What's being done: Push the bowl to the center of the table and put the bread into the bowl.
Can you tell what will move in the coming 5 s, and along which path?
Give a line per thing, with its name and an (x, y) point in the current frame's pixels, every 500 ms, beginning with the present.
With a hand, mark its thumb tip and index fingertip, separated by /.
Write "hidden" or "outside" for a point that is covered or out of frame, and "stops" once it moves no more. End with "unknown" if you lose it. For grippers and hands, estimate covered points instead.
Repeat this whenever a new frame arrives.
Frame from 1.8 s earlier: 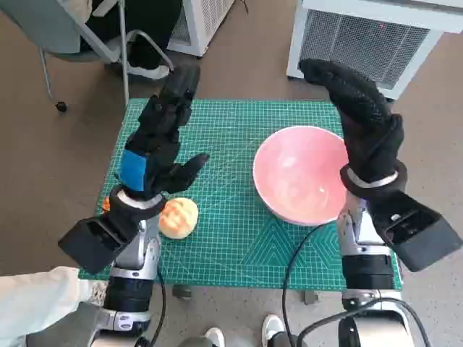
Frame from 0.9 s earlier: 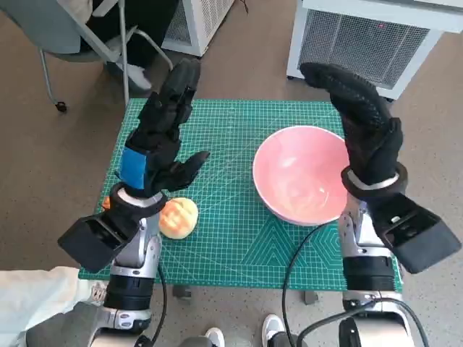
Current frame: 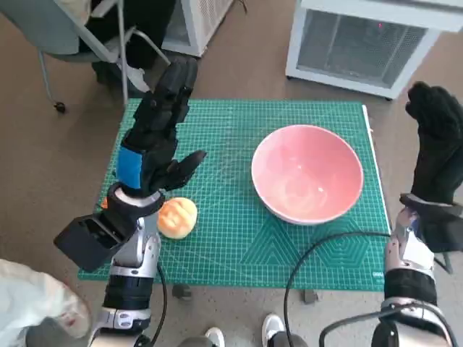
pink bowl: (307, 175) (307, 175) (307, 175) (294, 176) (278, 173) (270, 171) (263, 170) stops
hand on the left: (204, 153)/(193, 61) (205, 153)/(195, 63) (203, 151)/(194, 61) (201, 151)/(190, 61) (194, 153)/(176, 62) (170, 161)/(150, 70) (143, 170)/(122, 78) (100, 181)/(104, 106) (90, 208)/(118, 147) (84, 230)/(128, 183) (86, 240)/(132, 204)
hand on the right: (462, 129)/(415, 87) (456, 140)/(405, 114) (416, 143)/(380, 130) (385, 133)/(353, 126) (369, 119)/(338, 114) (368, 104)/(334, 98) (370, 89)/(332, 80) (389, 75)/(308, 41) (396, 91)/(306, 50) (400, 99)/(304, 57) (398, 98)/(304, 58)

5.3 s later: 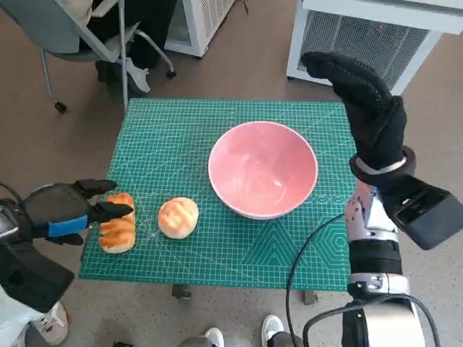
long bread loaf: (116, 223) (121, 221) (125, 213) (128, 182) (131, 152) (165, 134) (221, 123) (247, 141) (259, 171) (276, 174) (276, 176)
hand on the left: (88, 240)/(132, 210) (100, 236)/(141, 212) (109, 227)/(148, 208) (109, 198)/(148, 177) (109, 169)/(148, 146) (144, 151)/(183, 128) (202, 139)/(242, 118) (229, 153)/(268, 134) (229, 162)/(277, 131) (219, 172)/(267, 127) (182, 193)/(226, 144)
hand on the right: (398, 98)/(303, 58) (398, 102)/(304, 62) (399, 106)/(305, 65) (402, 107)/(307, 66) (404, 109)/(309, 67) (408, 110)/(311, 67) (412, 111)/(313, 65) (421, 114)/(318, 65) (424, 118)/(321, 67) (424, 119)/(320, 69) (420, 120)/(318, 71)

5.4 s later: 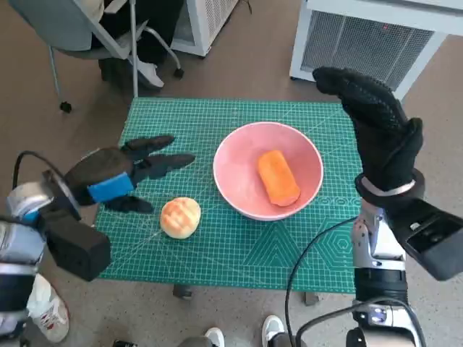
round bread bun: (178, 218) (178, 218) (178, 218) (178, 216) (172, 204) (176, 149) (225, 129) (239, 150) (243, 181) (247, 192) (251, 190)
hand on the left: (152, 209)/(194, 158) (152, 226)/(191, 176) (166, 238)/(204, 197) (173, 234)/(203, 205) (169, 222)/(198, 195) (174, 171)/(201, 138) (220, 152)/(251, 123) (231, 171)/(271, 139) (238, 162)/(277, 118) (240, 146)/(263, 83) (239, 127)/(237, 37)
hand on the right: (417, 121)/(315, 73) (412, 116)/(310, 74) (415, 115)/(310, 74) (418, 118)/(311, 74) (420, 119)/(314, 73) (420, 118)/(315, 72) (415, 116)/(313, 73) (420, 119)/(314, 72) (426, 116)/(319, 68) (437, 105)/(324, 53) (450, 87)/(328, 31)

